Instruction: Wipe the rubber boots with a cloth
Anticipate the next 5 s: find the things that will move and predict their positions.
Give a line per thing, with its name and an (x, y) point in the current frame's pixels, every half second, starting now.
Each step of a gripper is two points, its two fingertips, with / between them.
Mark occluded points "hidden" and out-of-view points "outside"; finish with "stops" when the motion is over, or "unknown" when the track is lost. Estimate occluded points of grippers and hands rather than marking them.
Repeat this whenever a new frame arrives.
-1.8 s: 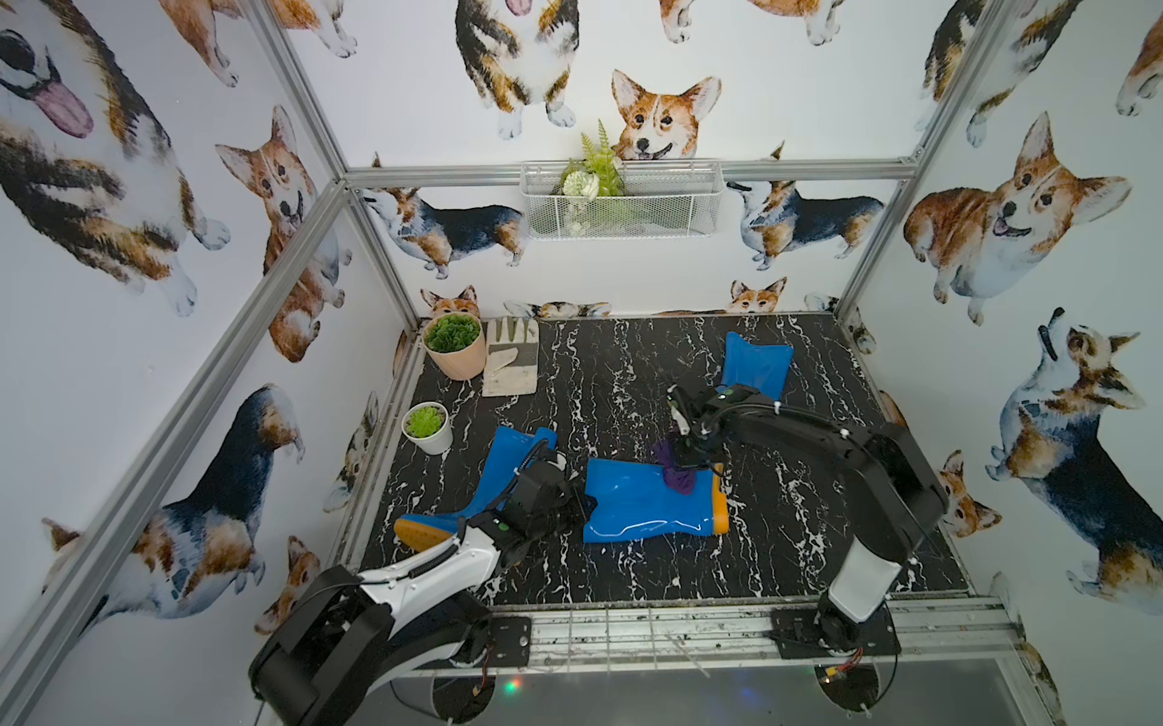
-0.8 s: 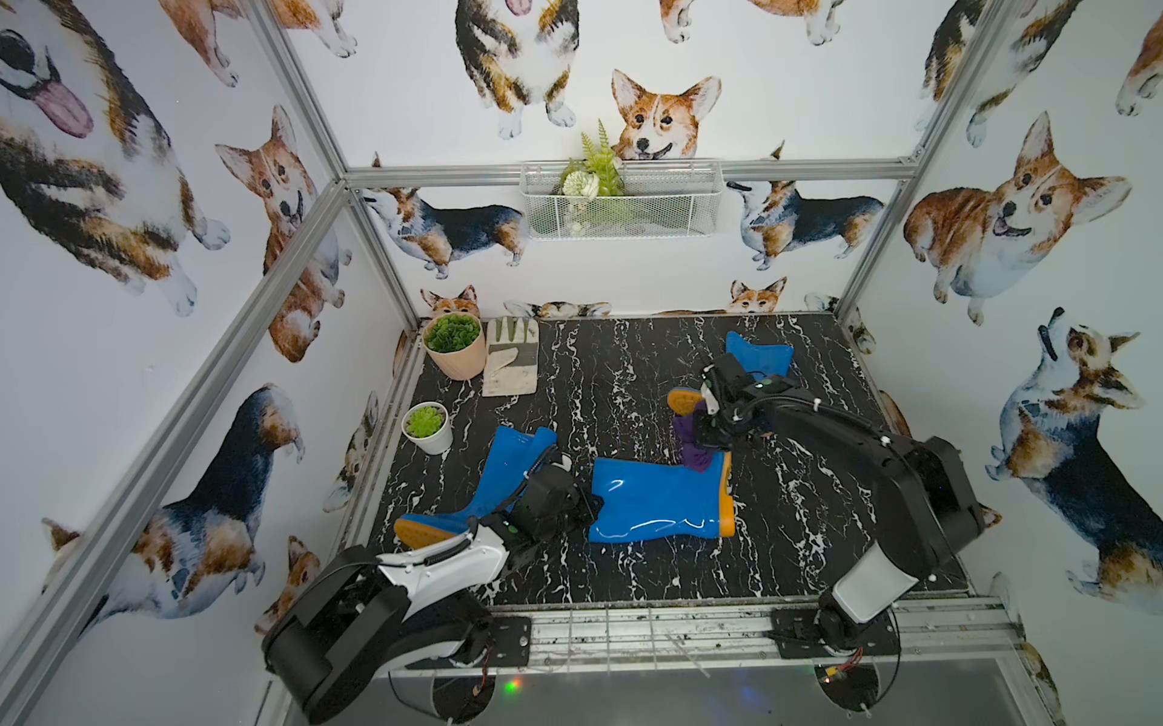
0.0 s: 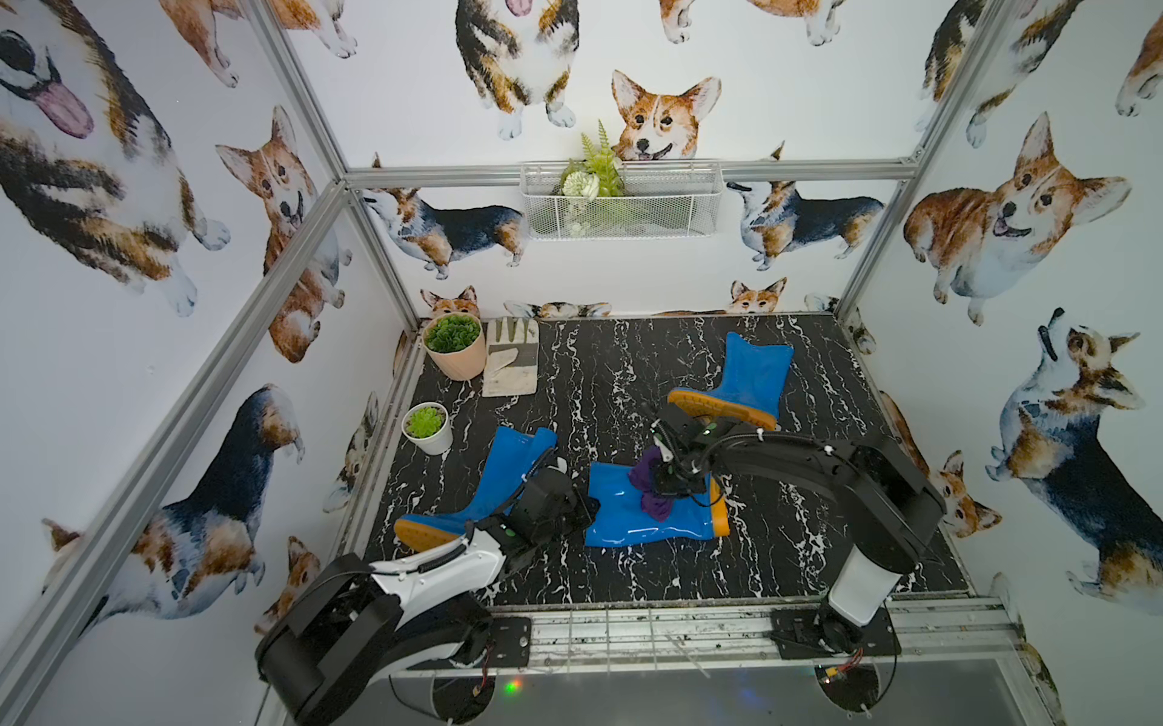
blue rubber boot with orange sole: (665, 494) (667, 492) (671, 488) (670, 488) (669, 487) (669, 485) (669, 475) (666, 469) (664, 467) (659, 459) (652, 452)
purple cloth: (652, 481) (644, 473) (674, 471) (608, 481) (700, 447) (630, 504) (706, 496) (691, 487) (688, 497) (619, 497) (686, 490)
left gripper: (598, 503)/(592, 514) (600, 501)/(595, 512) (605, 497)/(600, 508) (603, 497)/(598, 508) (603, 496)/(598, 507) (602, 491)/(596, 502) (609, 476)/(604, 487) (614, 467)/(608, 478) (614, 459)/(609, 469) stops
right gripper: (656, 477)/(661, 485) (648, 472)/(653, 479) (678, 467)/(683, 474) (608, 475)/(613, 482) (702, 442)/(707, 449) (629, 500)/(635, 508) (710, 504)/(714, 511) (697, 492)/(700, 499) (695, 507)/(699, 515) (626, 510)/(631, 517) (685, 505)/(690, 512)

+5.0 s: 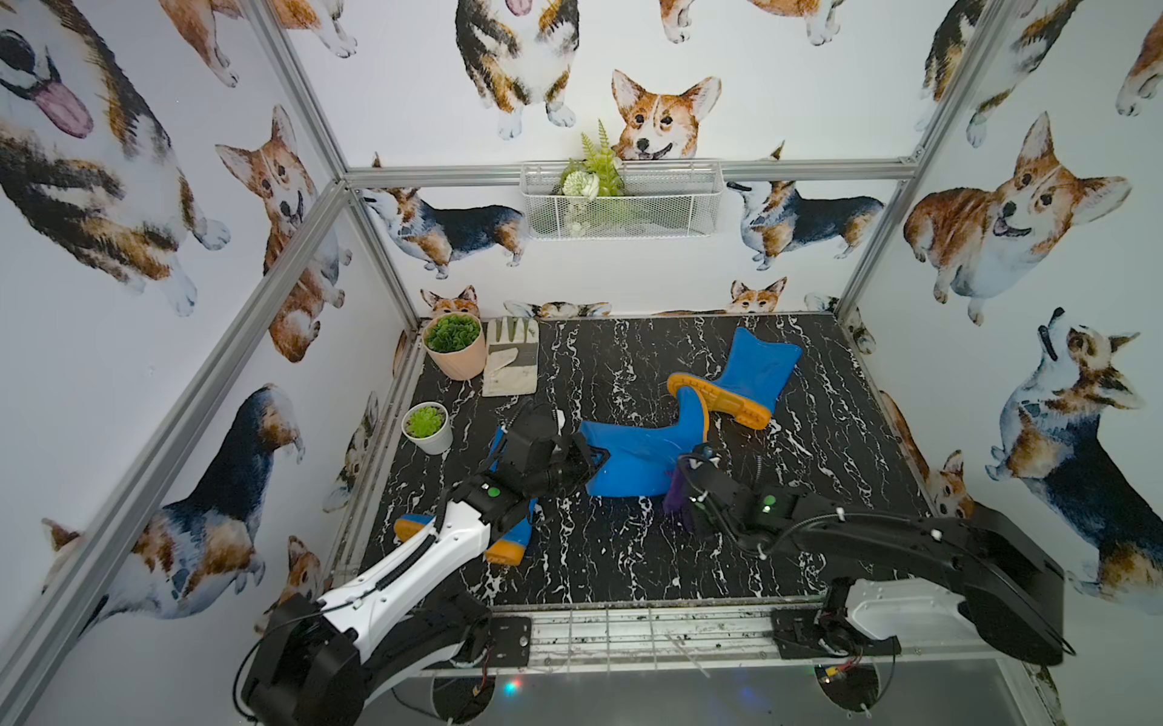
purple cloth: (685, 492) (700, 468) (729, 461) (702, 427) (678, 414) (666, 411) (659, 405) (678, 378) (681, 402) (681, 439) (690, 459)
right gripper: (683, 506)/(689, 514) (707, 479)/(712, 486) (735, 466)/(740, 473) (708, 424)/(713, 431) (682, 406)/(687, 413) (669, 401)/(674, 409) (660, 394)/(666, 401) (678, 370)/(683, 377) (684, 397)/(689, 404) (686, 436)/(692, 444) (697, 459)/(702, 466)

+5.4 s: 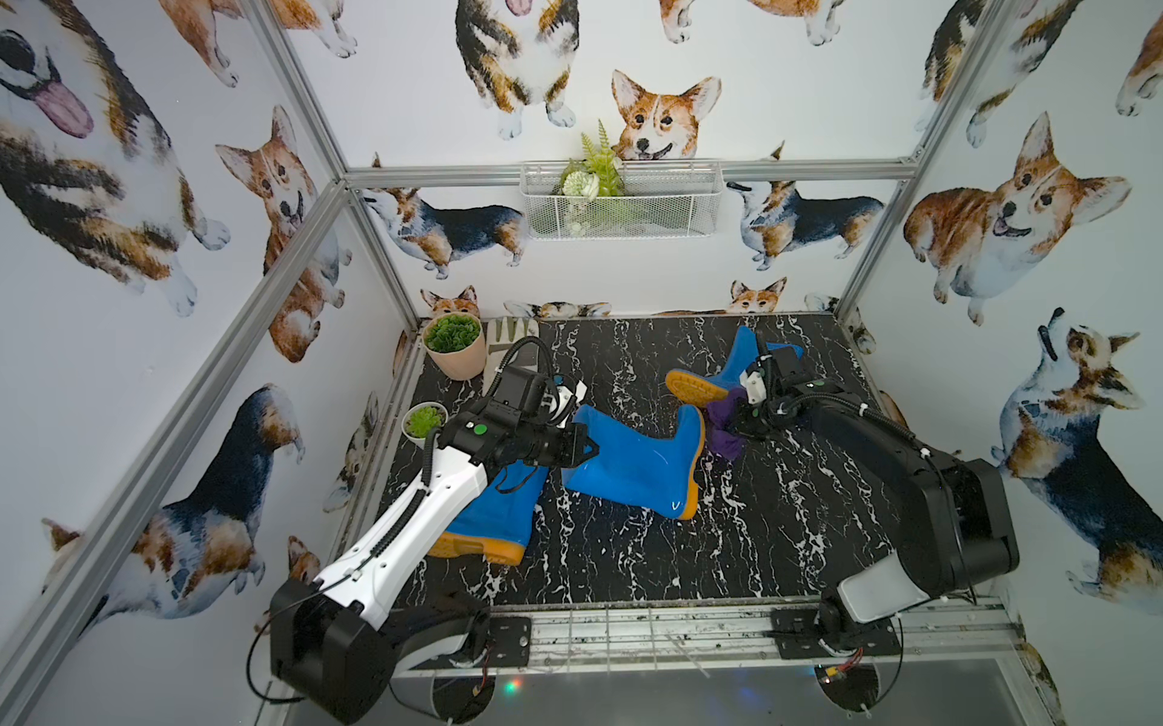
blue rubber boot with orange sole: (642, 461) (629, 457) (625, 452) (599, 439) (586, 413) (580, 367) (570, 346) stops
purple cloth: (725, 423) (758, 461) (749, 501) (745, 517) stops
left gripper: (598, 446)/(592, 456) (598, 432)/(592, 441) (600, 425)/(595, 435) (602, 401)/(596, 410) (603, 363)/(597, 372) (596, 323)/(591, 332) (593, 317)/(586, 327) (572, 304)/(565, 331) (559, 386)/(552, 414) (547, 426)/(538, 446) (575, 453)/(565, 463)
right gripper: (729, 421)/(734, 428) (760, 448)/(765, 456) (738, 452)/(744, 475) (674, 448)/(683, 476) (607, 417)/(616, 442) (592, 367)/(598, 390) (588, 355)/(593, 377) (593, 357)/(600, 380) (608, 373)/(614, 398) (643, 416)/(648, 442) (685, 446)/(691, 474)

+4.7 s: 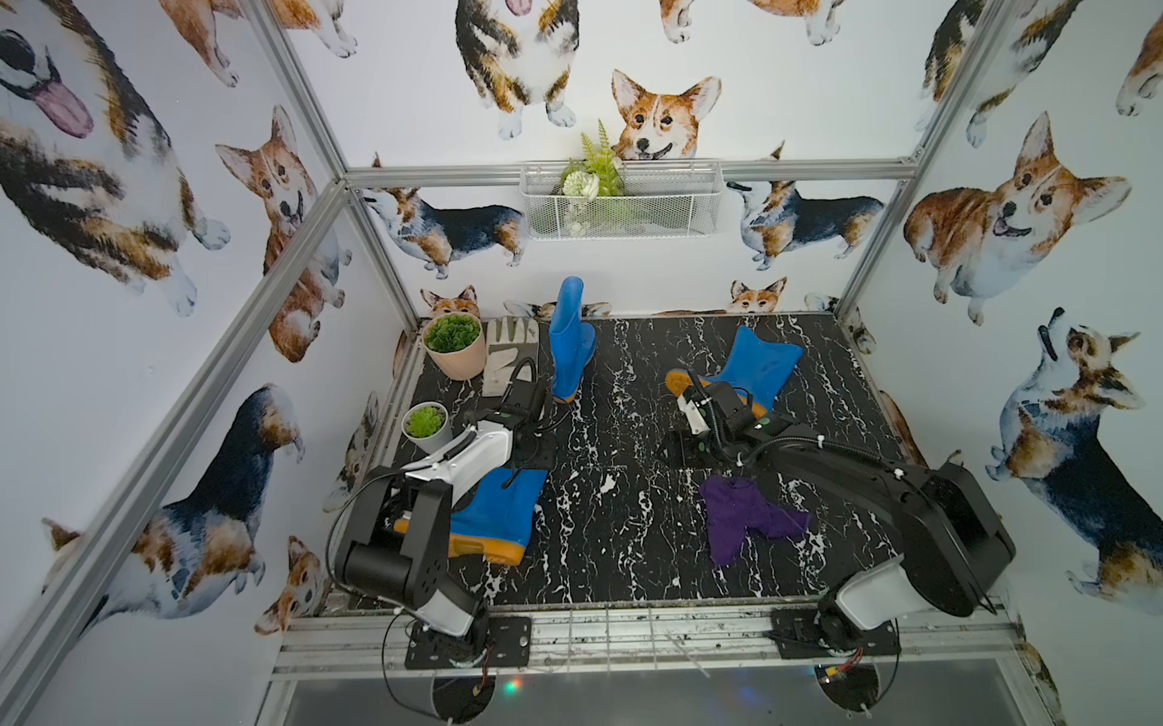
blue rubber boot with orange sole: (492, 499) (520, 505) (625, 515) (630, 515) (631, 514) (635, 514) (641, 515) (638, 514) (646, 514) stops
purple cloth: (745, 517) (745, 517) (745, 517) (745, 516) (742, 510) (710, 493) (671, 476) (677, 474) (687, 472) (699, 487) (640, 486)
left gripper: (541, 425)/(531, 439) (598, 472)/(589, 479) (716, 492)/(707, 503) (637, 480)/(639, 511) (582, 494)/(581, 526) (587, 494)/(584, 519) (591, 487)/(587, 510) (588, 488)/(582, 512) (602, 484)/(595, 506) (603, 491)/(597, 512) (611, 497)/(603, 517)
right gripper: (661, 439)/(667, 466) (701, 450)/(707, 479) (732, 463)/(736, 494) (733, 487)/(740, 507) (730, 486)/(736, 496) (719, 477)/(723, 484) (676, 465)/(681, 472) (680, 465)/(686, 472) (690, 458)/(696, 465) (698, 474)/(703, 481) (643, 472)/(649, 479)

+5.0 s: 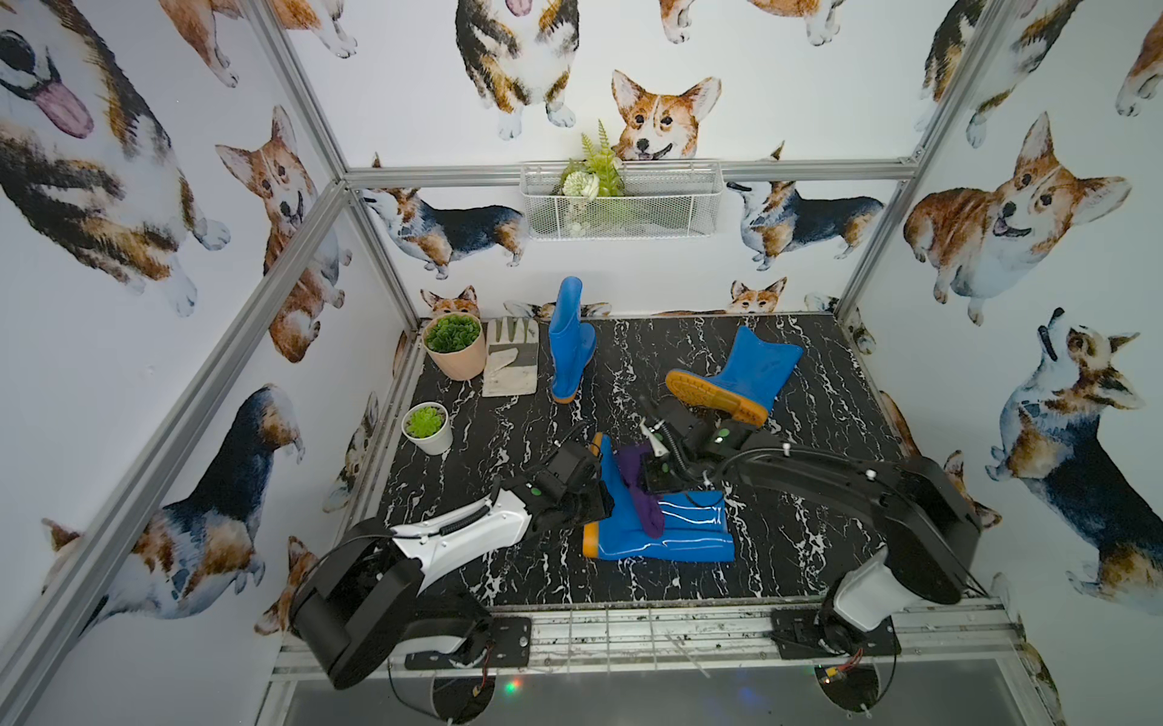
blue rubber boot with orange sole: (649, 514) (649, 514) (652, 501) (650, 500) (649, 499) (649, 499) (649, 499) (648, 498) (645, 497) (641, 495) (637, 489)
purple cloth: (640, 486) (700, 488) (656, 472) (621, 496) (643, 499) (704, 482) (685, 495) (717, 498) (683, 499) (680, 496) (705, 488)
right gripper: (643, 472)/(649, 479) (703, 474)/(709, 481) (662, 459)/(667, 466) (622, 481)/(627, 488) (640, 484)/(646, 491) (705, 465)/(711, 472) (693, 478)/(698, 486) (716, 480)/(721, 488) (682, 484)/(687, 491) (687, 479)/(693, 486) (714, 475)/(719, 482)

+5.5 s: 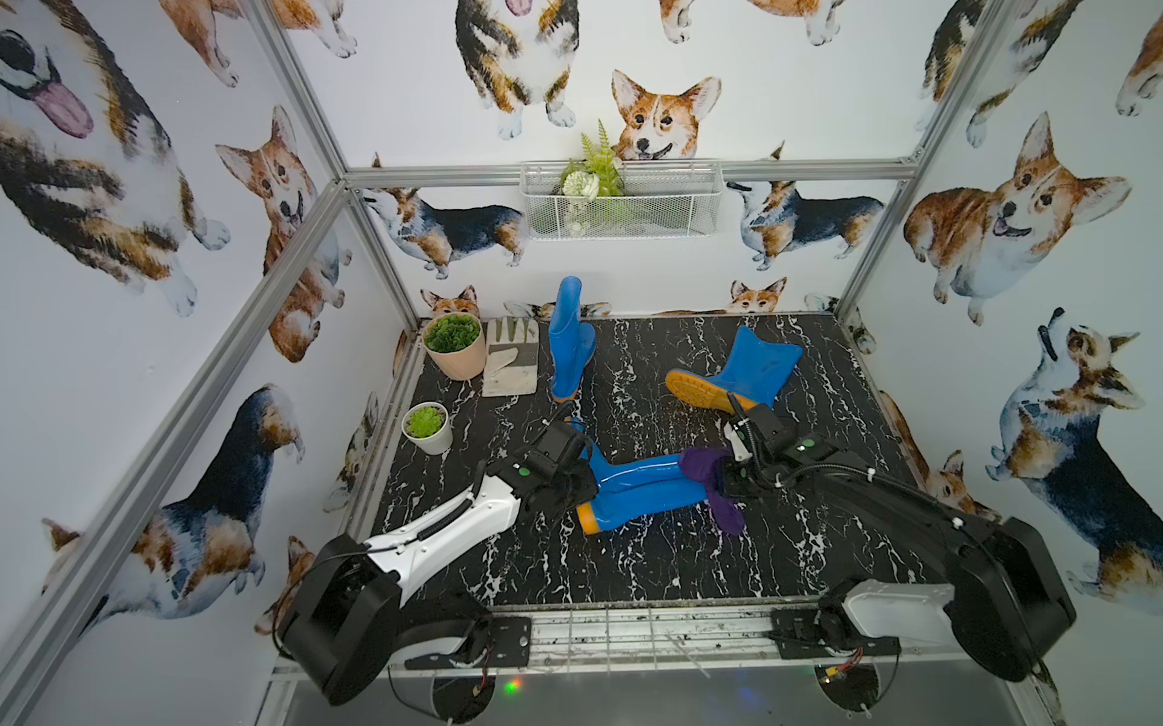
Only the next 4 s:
blue rubber boot with orange sole: (634, 483) (640, 475) (646, 467) (649, 461) (647, 461) (651, 463) (651, 477) (672, 501) (678, 506)
purple cloth: (712, 483) (687, 488) (662, 493) (649, 489) (662, 475) (636, 500) (724, 458) (724, 465) (692, 466)
left gripper: (596, 479)/(589, 501) (598, 477)/(591, 498) (600, 474)/(593, 496) (601, 471)/(593, 493) (599, 471)/(592, 492) (603, 475)/(595, 496) (606, 480)/(599, 502) (632, 465)/(624, 491) (604, 478)/(597, 507)
right gripper: (721, 476)/(727, 483) (695, 486)/(700, 493) (668, 496)/(674, 504) (655, 496)/(660, 504) (668, 481)/(673, 488) (643, 504)/(648, 511) (729, 462)/(733, 470) (735, 462)/(738, 469) (701, 454)/(705, 462)

